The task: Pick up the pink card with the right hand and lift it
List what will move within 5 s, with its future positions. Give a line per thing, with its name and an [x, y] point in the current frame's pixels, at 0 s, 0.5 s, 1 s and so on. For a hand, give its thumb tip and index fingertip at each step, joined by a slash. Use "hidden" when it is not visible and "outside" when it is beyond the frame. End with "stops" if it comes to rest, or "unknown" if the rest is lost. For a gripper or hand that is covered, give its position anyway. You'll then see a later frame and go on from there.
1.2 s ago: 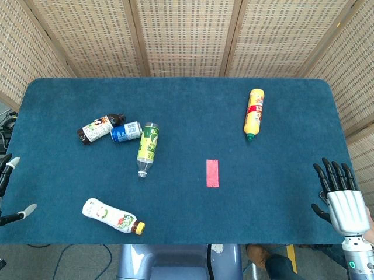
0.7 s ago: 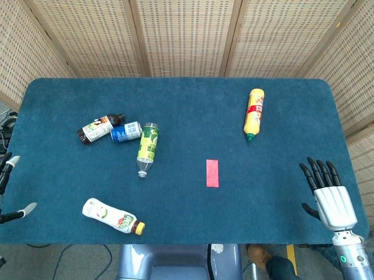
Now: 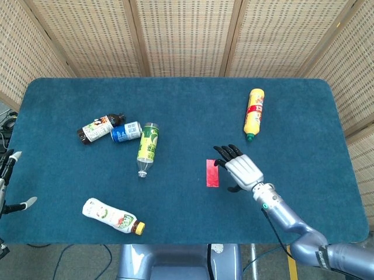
right robot hand: [228, 189]/[215, 164] [218, 188]/[206, 168] [216, 190]/[206, 172] [213, 189]/[205, 172] [211, 183]/[203, 165] [210, 187]/[202, 171] [212, 187]/[205, 171] [213, 182]/[208, 169] [213, 180]/[210, 172] [213, 179]/[211, 175] [213, 172]/[211, 168]

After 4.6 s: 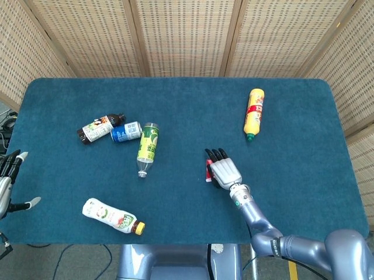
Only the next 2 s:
pink card: [212, 171] [212, 167] [217, 145] [193, 158] [174, 167]
right robot hand: [212, 178]/[211, 175] [213, 170]/[212, 167] [222, 139]/[221, 136] [202, 152]/[201, 150] [185, 163]/[184, 160]

